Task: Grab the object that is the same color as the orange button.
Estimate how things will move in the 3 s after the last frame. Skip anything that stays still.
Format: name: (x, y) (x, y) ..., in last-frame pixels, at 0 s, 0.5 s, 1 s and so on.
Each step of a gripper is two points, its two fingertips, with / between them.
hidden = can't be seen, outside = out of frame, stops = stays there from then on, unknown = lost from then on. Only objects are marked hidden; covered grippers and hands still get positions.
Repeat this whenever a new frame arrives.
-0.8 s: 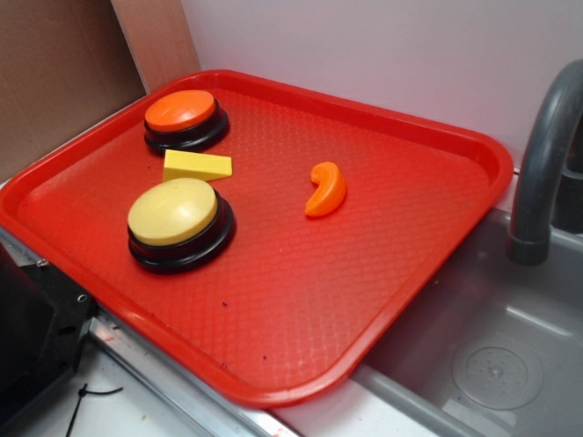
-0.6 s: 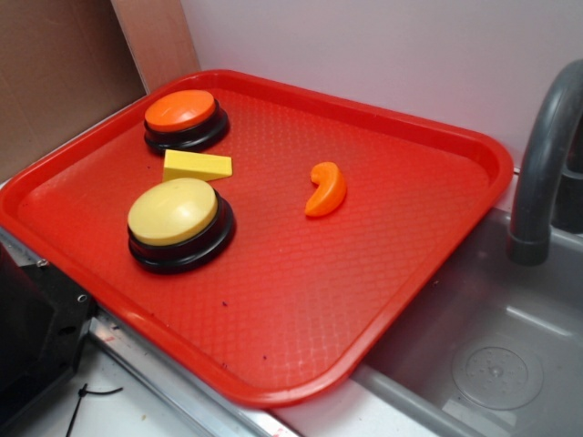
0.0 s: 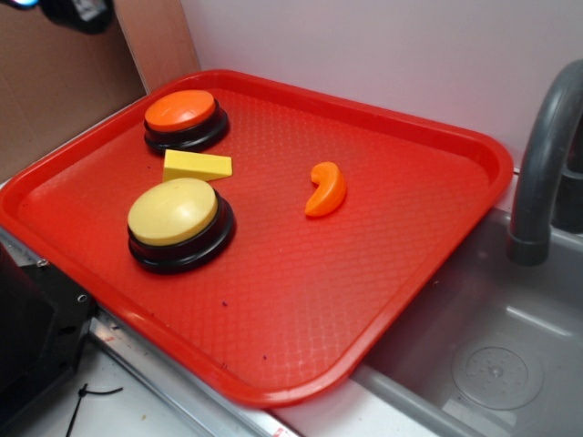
curved orange toy slice: (327, 189) (327, 189) (327, 189) (328, 189) (332, 187) (319, 172) (288, 121)
robot's right gripper: (44, 6)/(99, 23) (192, 87)/(259, 100) (264, 146)/(334, 154) (302, 191)/(372, 202) (321, 203)/(367, 210) (323, 193)/(358, 198) (288, 137)/(320, 146)

